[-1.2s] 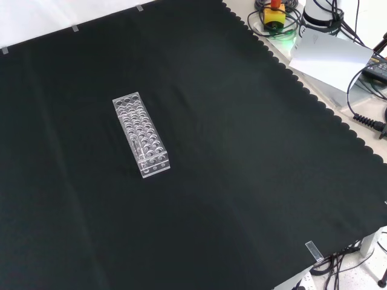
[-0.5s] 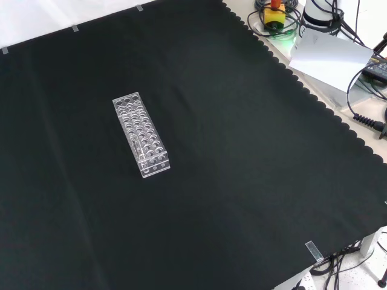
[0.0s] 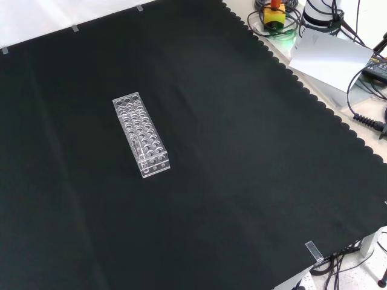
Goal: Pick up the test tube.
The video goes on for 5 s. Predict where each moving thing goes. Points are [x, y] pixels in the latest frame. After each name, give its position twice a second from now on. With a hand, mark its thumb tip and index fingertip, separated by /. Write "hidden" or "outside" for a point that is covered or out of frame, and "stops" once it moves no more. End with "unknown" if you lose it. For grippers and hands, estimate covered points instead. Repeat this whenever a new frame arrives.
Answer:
robot hand: outside [193, 7]/[131, 0] [180, 39]/[125, 33] [174, 66]/[120, 65] [167, 98]/[118, 102] [163, 116]/[118, 122] [161, 127]/[120, 133] [158, 135]/[123, 140] [155, 143]/[125, 147] [153, 146]/[127, 148] [152, 148]/[132, 150]

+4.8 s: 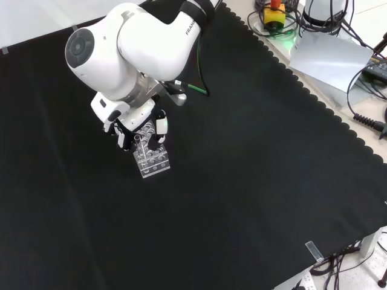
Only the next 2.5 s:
clear test tube: [141, 154] [145, 154] [137, 154] [148, 152] [135, 141] [124, 119]
robot hand: [152, 147]/[129, 149] [151, 149]/[135, 151] [143, 148]/[127, 148] [153, 147]/[139, 150] [141, 134]/[126, 135] [134, 113]/[119, 113]

